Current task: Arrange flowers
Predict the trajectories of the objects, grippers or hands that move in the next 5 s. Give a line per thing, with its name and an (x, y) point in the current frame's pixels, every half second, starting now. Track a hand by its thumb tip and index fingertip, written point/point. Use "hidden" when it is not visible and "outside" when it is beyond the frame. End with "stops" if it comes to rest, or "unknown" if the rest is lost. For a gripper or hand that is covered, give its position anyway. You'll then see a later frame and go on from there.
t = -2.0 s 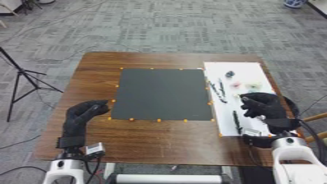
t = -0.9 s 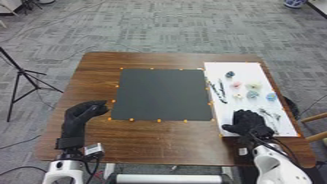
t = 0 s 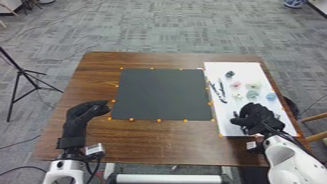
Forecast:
short straight green sprig: (240, 123) (241, 123) (239, 123) (237, 124) (236, 124) (235, 124) (232, 121) (226, 113) (209, 106) (179, 100) (148, 95)
left robot hand: (110, 109)/(108, 101) (111, 109)/(109, 101) (110, 109)/(108, 101) (108, 109)/(107, 101) (108, 110)/(107, 101) (109, 110)/(108, 101) (108, 110)/(107, 101) (107, 109)/(106, 100) (98, 108)/(97, 99) (79, 106)/(77, 99) (60, 105)/(58, 98)
right robot hand: (230, 121)/(240, 113) (232, 124)/(243, 117) (231, 111)/(236, 105) (229, 97)/(230, 92) (228, 101)/(228, 97) (229, 117)/(230, 112) (228, 123)/(229, 118) (222, 114)/(222, 109) (207, 106)/(206, 102) (177, 100)/(177, 97) (148, 94)/(148, 91)

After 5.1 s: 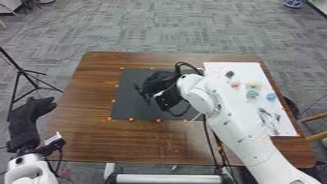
short straight green sprig: (142, 94) (131, 105) (131, 105) (131, 105) (131, 105) (131, 105) (131, 105) (131, 105) (131, 105) (131, 106) (130, 108)
left robot hand: (56, 105)/(54, 98) (72, 101)/(70, 94) (68, 101)/(66, 93) (65, 101)/(64, 93) (70, 104)/(69, 97) (73, 105)/(73, 99) (74, 102)/(74, 96) (73, 102)/(72, 95) (73, 102)/(72, 96) (75, 106)/(74, 100) (81, 106)/(80, 100)
right robot hand: (143, 93)/(142, 90) (143, 102)/(139, 99) (137, 104)/(134, 100) (136, 106)/(134, 101) (148, 109)/(148, 103) (143, 113)/(144, 107) (135, 117)/(135, 110) (128, 111)/(130, 104) (133, 108)/(136, 101) (135, 116)/(137, 109) (130, 122)/(132, 114)

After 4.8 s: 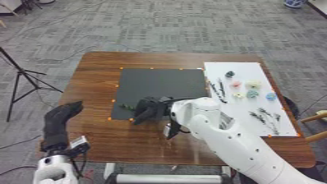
short straight green sprig: (130, 108) hidden hidden hidden hidden hidden (139, 106) stops
left robot hand: (82, 107)/(82, 101) (79, 105)/(79, 99) (76, 103)/(75, 97) (73, 102)/(72, 96) (76, 99)/(75, 93) (79, 97)/(79, 91) (82, 95)/(82, 88) (81, 94)/(82, 88) (74, 99)/(76, 93) (69, 119)/(70, 113) (68, 127)/(69, 121)
right robot hand: (133, 123)/(135, 116) (126, 120)/(127, 112) (119, 118)/(119, 109) (112, 116)/(111, 106) (119, 113)/(118, 103) (125, 109)/(125, 100) (131, 106)/(132, 97) (144, 79)/(143, 65) (207, 78)/(208, 67) (248, 93)/(254, 85) (261, 108)/(270, 104)

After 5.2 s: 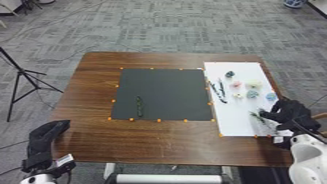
bushy branched green sprig: (266, 121) (267, 121) (267, 121) (268, 122) (268, 122) (261, 117) (215, 100) (166, 101) (161, 99) (157, 98) (159, 103)
left robot hand: (69, 126)/(70, 120) (70, 124)/(70, 119) (70, 123)/(71, 117) (71, 121)/(71, 116) (70, 122)/(70, 116) (70, 122)/(70, 116) (72, 121)/(72, 115) (77, 120)/(77, 113) (79, 120)/(79, 114) (82, 121)/(82, 114) (83, 121)/(83, 114)
right robot hand: (260, 113)/(270, 112) (263, 109)/(270, 107) (266, 104)/(271, 101) (269, 100)/(271, 96) (264, 115)/(276, 112) (261, 119)/(266, 115) (221, 103)/(223, 98) (169, 103)/(171, 97) (161, 99)/(163, 95) (157, 96)/(163, 92) (162, 98)/(171, 92)

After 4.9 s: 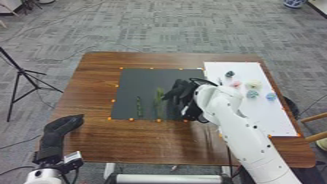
dark forked sprig: (218, 91) (218, 91) hidden hidden (218, 91) (218, 91) (218, 91) (217, 93) (209, 98) (196, 105) (190, 114)
left robot hand: (83, 121)/(83, 114) (84, 121)/(84, 114) (84, 121)/(84, 114) (84, 122)/(85, 115) (85, 123)/(85, 117) (86, 123)/(87, 117) (88, 122)/(89, 116) (90, 121)/(91, 115) stops
right robot hand: (162, 99)/(170, 92) (163, 96)/(173, 90) (176, 91)/(181, 96) (173, 99)/(177, 108) (175, 102)/(181, 107) (203, 85)/(212, 81) (212, 87)/(225, 80) (212, 93)/(217, 88) (204, 98)/(206, 93) (191, 102)/(193, 97) (185, 111)/(188, 106)

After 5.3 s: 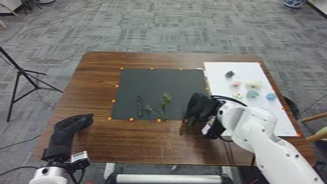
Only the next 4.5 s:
dark forked sprig: (189, 120) (190, 120) (190, 120) (190, 119) (193, 115) (194, 114) (195, 112) (194, 109) (191, 108) (189, 106)
right robot hand: (184, 119)/(186, 113) (190, 95)/(191, 88) (180, 113)/(180, 114) (173, 125)/(172, 131) (178, 113)/(177, 120) (181, 108)/(178, 117) (192, 116)/(195, 112) (190, 118)/(196, 107) stops

